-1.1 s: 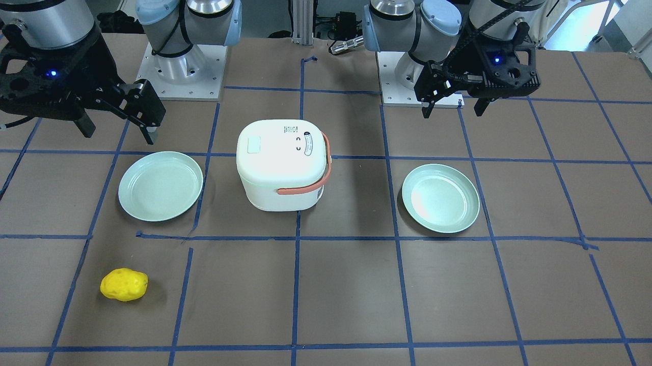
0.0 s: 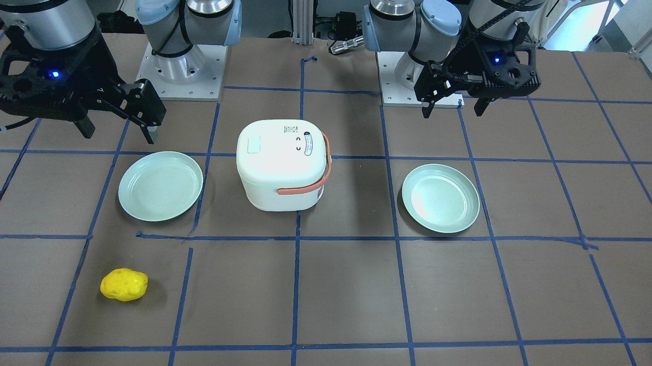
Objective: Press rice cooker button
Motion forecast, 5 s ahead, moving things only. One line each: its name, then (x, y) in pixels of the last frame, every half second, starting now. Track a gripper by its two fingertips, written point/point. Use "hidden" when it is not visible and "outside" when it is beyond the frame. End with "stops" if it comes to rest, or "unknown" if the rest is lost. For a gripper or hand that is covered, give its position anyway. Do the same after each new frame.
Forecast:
white rice cooker lid: (282, 149) (282, 149) (282, 149) (282, 149) (282, 149) (282, 149) (282, 149) (282, 147) (290, 141) (304, 132) (318, 123)
robot's right gripper: (151, 140)/(93, 134) (153, 140)/(95, 134) (172, 143)/(143, 140) (213, 138)/(213, 138) (238, 143)/(238, 143) (247, 146)/(247, 146) (249, 145)/(249, 145) (252, 146)/(234, 145) (217, 149)/(168, 145) (157, 140)/(101, 138) (139, 142)/(81, 137)

